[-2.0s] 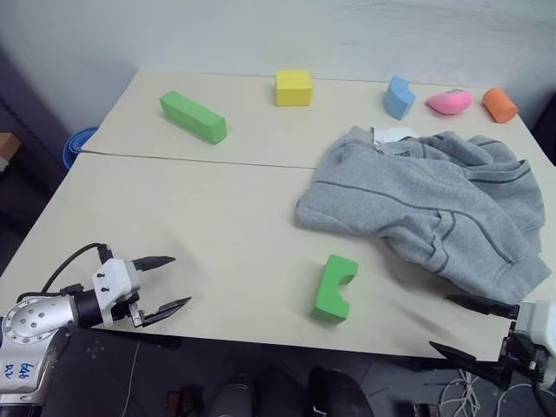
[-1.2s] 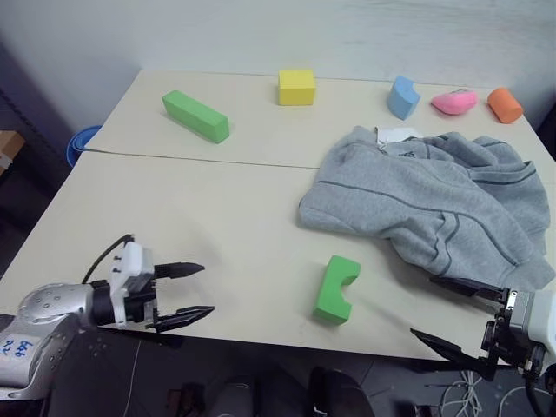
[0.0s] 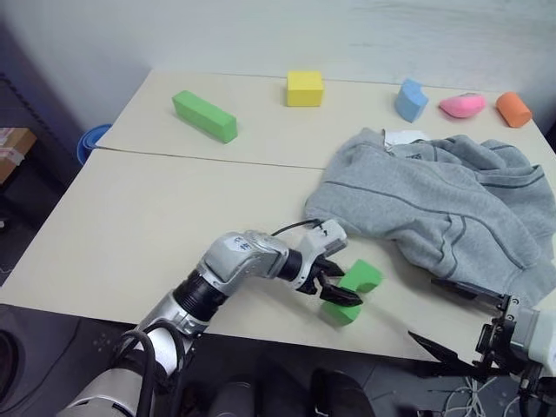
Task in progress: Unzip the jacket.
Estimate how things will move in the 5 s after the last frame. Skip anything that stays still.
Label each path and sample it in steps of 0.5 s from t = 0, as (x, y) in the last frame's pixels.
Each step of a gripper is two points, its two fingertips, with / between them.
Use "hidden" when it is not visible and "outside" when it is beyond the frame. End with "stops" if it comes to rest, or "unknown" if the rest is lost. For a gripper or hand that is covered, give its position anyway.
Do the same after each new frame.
green arch block: (351, 291) (288, 251) (202, 201) (121, 193) (112, 205) (120, 196) stops
grey zip jacket: (440, 204) (440, 204) (440, 204) (440, 204) (440, 204) (440, 204) (442, 203) (446, 199) (404, 220) (362, 268) (357, 276)
white zipper tag: (395, 136) (395, 136) (395, 136) (395, 136) (395, 136) (395, 136) (397, 136) (403, 136) (352, 156) (287, 202) (281, 202)
left gripper: (346, 275)/(363, 302) (282, 242)/(290, 274) (195, 205)/(196, 242) (117, 200)/(119, 232) (92, 188)/(72, 209) (150, 159)/(132, 183) (288, 184)/(299, 218) (346, 204)/(348, 219) (284, 254)/(288, 261) (238, 352)/(242, 366) (226, 296)/(225, 310)
right gripper: (431, 281)/(407, 331) (419, 277)/(398, 327) (411, 270)/(389, 319) (393, 252)/(368, 298) (393, 241)/(366, 283) (430, 239)/(399, 277) (449, 241)/(422, 271) (446, 243)/(432, 255) (427, 288)/(423, 298) (432, 352)/(430, 365) (453, 339)/(449, 369)

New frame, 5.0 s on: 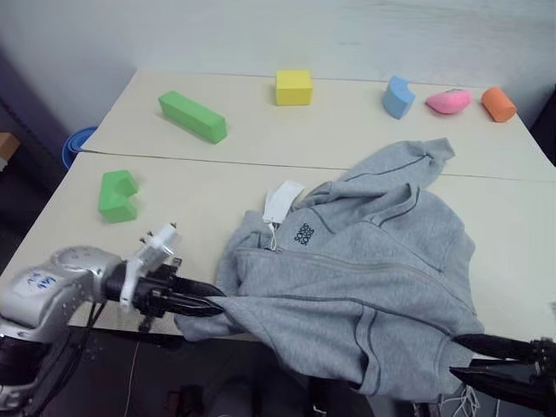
grey zip jacket: (357, 276) (352, 292) (352, 291) (343, 283) (347, 287) (349, 289) stops
white zipper tag: (281, 202) (283, 202) (288, 200) (268, 199) (268, 205) (273, 204) (275, 203) (276, 202) (287, 164) (368, 211) (361, 255)
left gripper: (226, 296)/(225, 310) (235, 230)/(240, 265) (255, 236)/(260, 265) (235, 268)/(238, 274) (236, 283)/(241, 291) (250, 254)/(254, 265) (267, 229)/(267, 236) (284, 204)/(281, 208) (284, 172)/(282, 177) (352, 225)/(352, 237) (340, 237)/(338, 282)
right gripper: (453, 339)/(449, 369) (496, 225)/(461, 248) (439, 220)/(414, 237) (435, 175)/(432, 184) (430, 180)/(420, 190) (431, 199)/(411, 223) (417, 213)/(393, 247) (404, 228)/(375, 270) (413, 239)/(382, 280) (437, 251)/(402, 293) (396, 257)/(373, 305)

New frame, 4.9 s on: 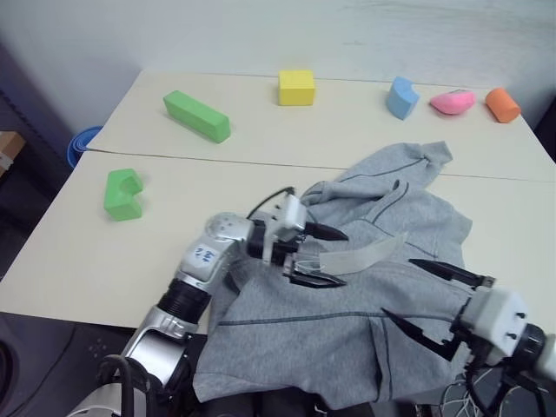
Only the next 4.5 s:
white zipper tag: (363, 255) (352, 253) (346, 245) (356, 260) (348, 263) (358, 240) (451, 216) hidden hidden (529, 246)
left gripper: (349, 238)/(347, 283) (304, 233)/(301, 276) (291, 237)/(295, 277) (294, 238)/(299, 276) (294, 239)/(296, 278) (294, 239)/(299, 277) (297, 242)/(301, 280) (292, 246)/(295, 284) (285, 249)/(284, 288) (278, 251)/(282, 289)
right gripper: (408, 260)/(381, 308) (347, 244)/(341, 293) (338, 230)/(334, 262) (335, 256)/(337, 262) (330, 245)/(324, 270) (347, 232)/(342, 241) (446, 209)/(443, 214) outside outside outside

